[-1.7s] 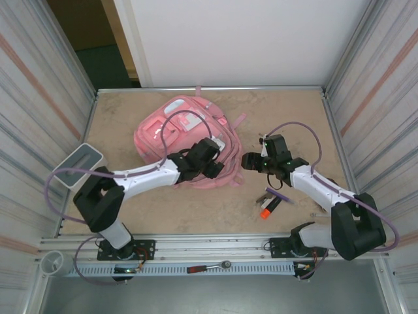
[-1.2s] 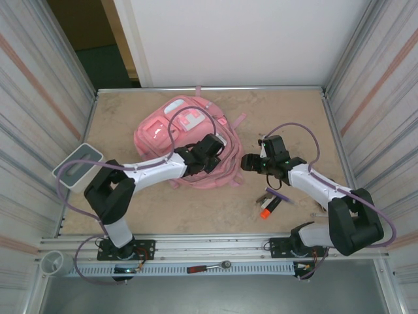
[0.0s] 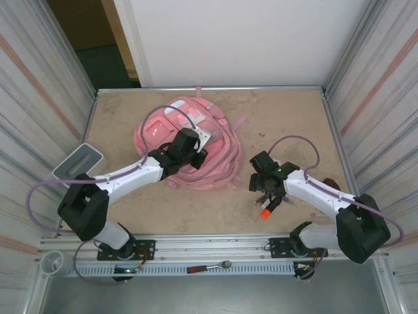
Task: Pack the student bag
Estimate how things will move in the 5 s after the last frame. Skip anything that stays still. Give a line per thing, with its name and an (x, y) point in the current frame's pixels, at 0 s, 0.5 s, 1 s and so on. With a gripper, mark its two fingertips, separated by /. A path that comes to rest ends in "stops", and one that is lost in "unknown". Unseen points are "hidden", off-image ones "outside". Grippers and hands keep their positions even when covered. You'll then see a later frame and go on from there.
orange and black highlighter: (270, 207) (270, 207) (270, 207) (268, 207) (265, 206) (265, 206) (265, 206) (265, 206) (265, 206) (263, 206) (260, 206)
small brown and white stationery item: (264, 200) (264, 200) (261, 201) (260, 202) hidden hidden hidden (229, 167) hidden (192, 146) (192, 148)
robot's left gripper: (202, 149)/(203, 150) (202, 149)/(203, 150) (203, 149)/(203, 150) (203, 149)/(203, 150) (203, 149)/(203, 150) (203, 150)/(203, 150) (202, 149)/(203, 149) (195, 136)/(195, 136) (193, 126)/(193, 126) (195, 131)/(196, 131) (196, 133)/(197, 134)
robot's right gripper: (256, 185)/(275, 188) (255, 195)/(273, 198) (242, 194)/(260, 194) (253, 189)/(272, 193) (248, 194)/(266, 197) (236, 195)/(250, 194) (238, 192)/(244, 192) (215, 162)/(220, 162) (192, 139)/(203, 141) (232, 165)/(250, 166) (255, 199)/(273, 200)

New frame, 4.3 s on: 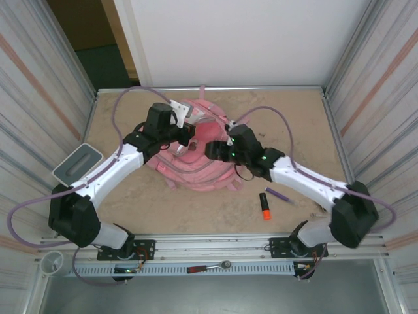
orange and black highlighter: (265, 206) (261, 206) (258, 206) (237, 184) (212, 157) (201, 146) (199, 145) stops
robot's left gripper: (194, 127)/(195, 128) (196, 133)/(197, 133) (195, 135)/(195, 135) stops
robot's right gripper: (208, 148)/(222, 149) (252, 190)/(272, 191) (254, 204)/(264, 204) (234, 196)/(240, 196) (206, 158)/(210, 158) (199, 138)/(205, 141) (197, 141)/(205, 144) (193, 142)/(197, 143) (212, 151)/(223, 151) (263, 183)/(283, 186) (268, 193)/(288, 195)

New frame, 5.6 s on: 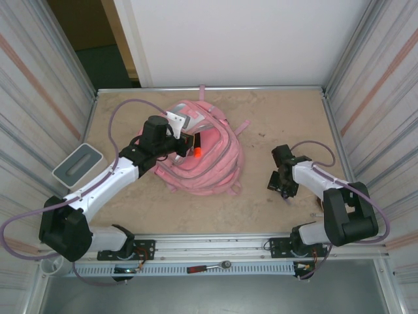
purple pen: (282, 192) (272, 184) (226, 152) (199, 142) hidden hidden hidden hidden hidden hidden hidden
robot's left gripper: (193, 137)/(194, 137) (193, 137)/(194, 138) (194, 137)/(194, 138) (194, 137)/(195, 137) (194, 137)/(195, 138) (200, 141)/(201, 142) (202, 151)/(216, 161) (165, 144)/(182, 146) (173, 156)/(189, 158) (193, 168)/(207, 172) (190, 165)/(204, 170)
robot's right gripper: (274, 188)/(285, 192) (272, 181)/(274, 182) (220, 145)/(222, 146) (198, 136)/(202, 139) (198, 140)/(203, 143) (218, 139)/(227, 140) (242, 144)/(254, 147) (216, 146)/(229, 146) (222, 149)/(235, 148) (232, 136)/(245, 137) (237, 151)/(251, 151)

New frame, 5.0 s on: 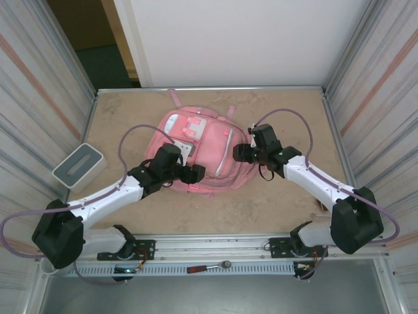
robot's left gripper: (190, 165)/(203, 170) (196, 163)/(204, 166) (203, 168)/(211, 171) (203, 168)/(211, 170) (205, 168)/(209, 169) (204, 168)/(209, 170) (204, 168)/(209, 170) (202, 167)/(205, 168) (200, 166)/(202, 166) (191, 163)/(201, 165) (203, 157)/(211, 170)
robot's right gripper: (237, 152)/(250, 152) (228, 156)/(239, 157) (219, 142)/(228, 143) (232, 147)/(245, 147) (222, 176)/(234, 175) (217, 176)/(228, 176) (218, 176)/(224, 177) (222, 176)/(222, 176) (232, 172)/(232, 172) (233, 169)/(233, 169) (228, 168)/(228, 168)

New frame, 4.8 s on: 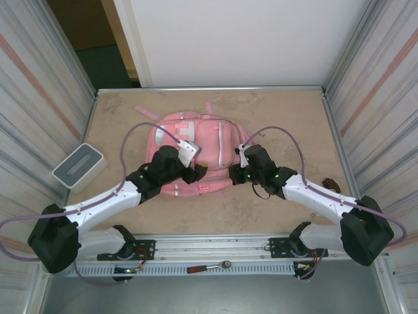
pink backpack: (199, 154) (199, 154) (197, 154) (196, 153) (194, 153) (191, 153) stops
robot's left gripper: (195, 156)/(206, 166) (210, 160)/(214, 171) (215, 165)/(215, 167) (208, 163)/(208, 165) (205, 155)/(209, 170) (208, 163)/(210, 170) (205, 164)/(206, 166) (198, 157)/(201, 170) (207, 164)/(208, 168) (198, 163)/(199, 165) (198, 158)/(201, 169)
robot's right gripper: (229, 170)/(230, 170) (227, 168)/(227, 168) (230, 168)/(230, 168) (230, 161)/(230, 161) (222, 167)/(222, 167) (216, 169)/(216, 169) (224, 160)/(224, 160) (218, 160)/(218, 160) (214, 165)/(214, 165) (221, 156)/(221, 156) (220, 157)/(220, 157)

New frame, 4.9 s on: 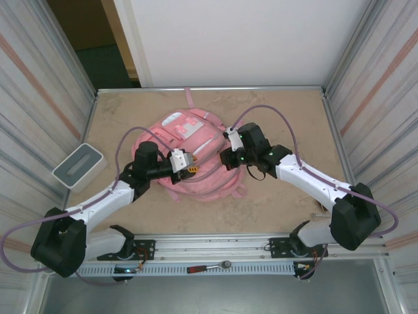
pink backpack: (190, 154) (191, 155) (192, 156) (192, 156) (192, 156) (192, 157) (192, 158) (192, 159) (192, 159) stops
robot's left gripper: (197, 160)/(199, 168) (207, 157)/(209, 167) (202, 162)/(203, 164) (202, 163)/(203, 165) (202, 163)/(203, 165) (199, 161)/(200, 164) (204, 156)/(207, 168) (206, 164)/(206, 165) (203, 163)/(203, 165) (201, 159)/(204, 171) (207, 164)/(208, 168)
robot's right gripper: (221, 156)/(221, 156) (217, 159)/(217, 159) (221, 160)/(221, 160) (216, 164)/(216, 164) (215, 165)/(215, 165) (224, 159)/(225, 159) (214, 166)/(214, 166) (214, 167)/(215, 166) (220, 162)/(220, 162) stops

